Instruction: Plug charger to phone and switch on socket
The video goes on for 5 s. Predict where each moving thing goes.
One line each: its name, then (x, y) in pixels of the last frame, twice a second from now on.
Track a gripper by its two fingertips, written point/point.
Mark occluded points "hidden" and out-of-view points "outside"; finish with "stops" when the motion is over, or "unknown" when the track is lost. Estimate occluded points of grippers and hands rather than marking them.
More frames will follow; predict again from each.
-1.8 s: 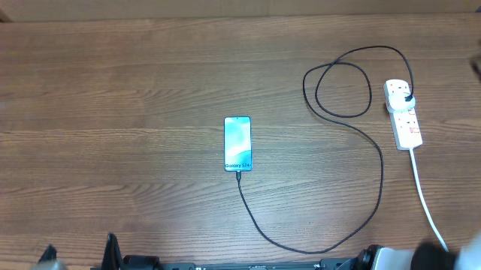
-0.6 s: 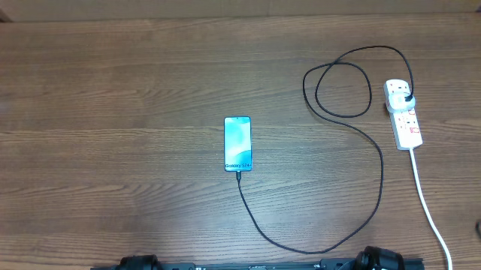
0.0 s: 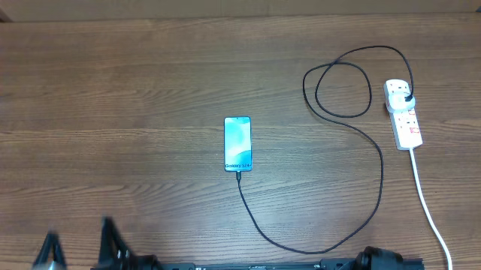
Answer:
robot's left gripper: (55, 232)/(108, 216) (110, 161)/(150, 154) (122, 161)/(159, 154) stops
robot's right gripper: outside outside outside outside outside outside outside outside outside (459, 188)/outside (409, 158)/(429, 149)

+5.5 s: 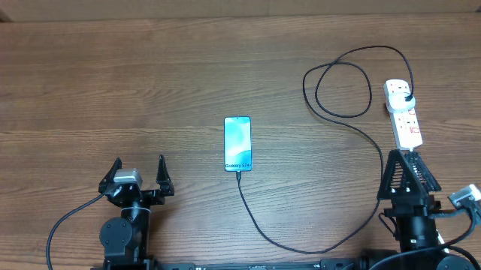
robot's right gripper: (393, 151)/(410, 152) (372, 141)/(391, 147) (362, 145)/(381, 154) (363, 144)/(382, 154) (363, 144)/(382, 154) (363, 144)/(382, 154) (354, 148)/(391, 151) stops

